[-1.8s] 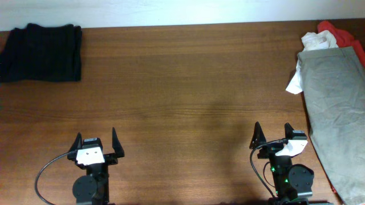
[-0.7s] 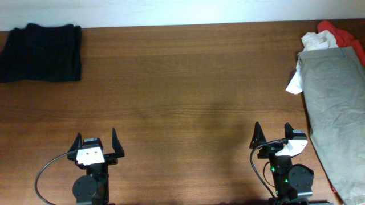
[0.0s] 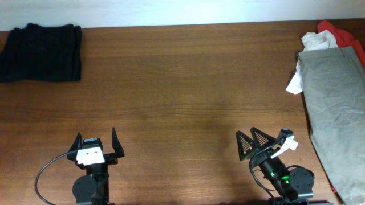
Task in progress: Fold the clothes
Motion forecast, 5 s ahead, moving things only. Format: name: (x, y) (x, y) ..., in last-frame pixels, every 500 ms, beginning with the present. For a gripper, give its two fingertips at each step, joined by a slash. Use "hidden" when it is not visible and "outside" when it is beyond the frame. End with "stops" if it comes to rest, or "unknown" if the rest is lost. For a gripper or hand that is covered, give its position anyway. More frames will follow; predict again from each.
right gripper: (237, 132)/(253, 128) (252, 99)/(272, 101) (267, 71)/(294, 76) (283, 66)/(313, 66) (291, 67)/(317, 67) (293, 69)/(317, 68) (295, 70)/(317, 68) (296, 67)/(316, 68) (298, 65)/(315, 67) (300, 66)/(314, 68) (302, 66)/(313, 68)

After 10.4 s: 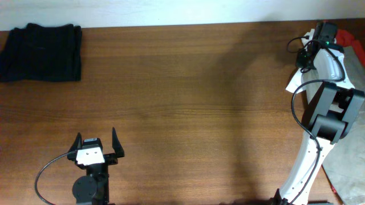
khaki shorts: (340, 117) (341, 115) (342, 113) (308, 102) (255, 92) (211, 97) (193, 100) stops
left gripper: (79, 133)/(113, 128) (79, 133)/(113, 128) (79, 133)/(113, 128) (79, 133)/(113, 128) (79, 133)/(113, 128) (79, 133)/(113, 128) (79, 133)/(113, 128) (91, 125)/(126, 128) (113, 96)/(131, 102) (132, 70)/(130, 75) (130, 89)/(128, 91)
right gripper: (307, 67)/(310, 68) (311, 59)/(315, 60) (314, 55)/(317, 56) (269, 35)/(272, 37) (195, 32)/(198, 33) (166, 57)/(180, 63) (218, 50)/(246, 60) (267, 58)/(295, 72) (277, 61)/(306, 76) stops

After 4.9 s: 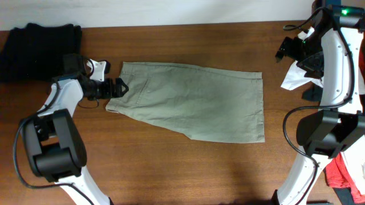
khaki shorts: (193, 100) (198, 101) (194, 103) (170, 103) (172, 102) (187, 103) (195, 105) (198, 104) (200, 104) stops
left gripper: (128, 88)/(127, 91) (132, 96)/(131, 99) (121, 110)/(121, 112) (98, 102)/(98, 104) (118, 84)/(117, 86) (171, 84)/(169, 86) (211, 90)/(209, 94) (221, 88)/(218, 94) (231, 86)/(227, 95) (224, 90)/(217, 98) (200, 97)/(191, 102)

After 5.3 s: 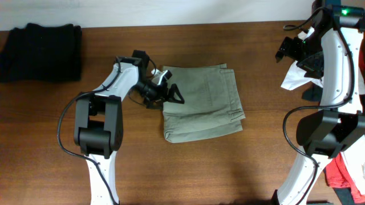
khaki shorts: (201, 104) (204, 99) (158, 76) (100, 49) (67, 38) (52, 37) (52, 43) (52, 47) stops
left gripper: (184, 102)/(173, 105) (176, 101)/(173, 103) (135, 79)/(134, 81) (87, 52)/(85, 54) (58, 41)/(57, 43) (42, 41)/(41, 43) (36, 52)/(35, 55) (34, 56)/(32, 58) (52, 61)/(42, 65) (63, 74)/(51, 80) (50, 38)/(43, 33)

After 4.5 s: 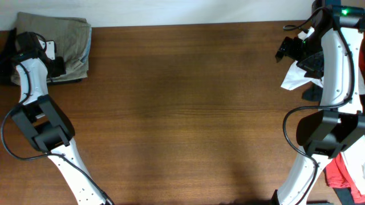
left gripper: (63, 74)/(51, 80) (50, 38)/(43, 33) (72, 54)/(49, 49) (91, 105)/(44, 106) (108, 117)/(54, 100) (90, 120)/(101, 115) (84, 127)/(118, 124) (85, 131)/(118, 126) stops
right gripper: (277, 61)/(306, 76) (277, 61)/(306, 76) (277, 61)/(306, 76) (277, 61)/(306, 76) (277, 61)/(306, 76) (277, 61)/(306, 76) (277, 61)/(306, 76) (277, 61)/(306, 76) (277, 61)/(306, 76) (283, 54)/(308, 71) (293, 61)/(316, 75)

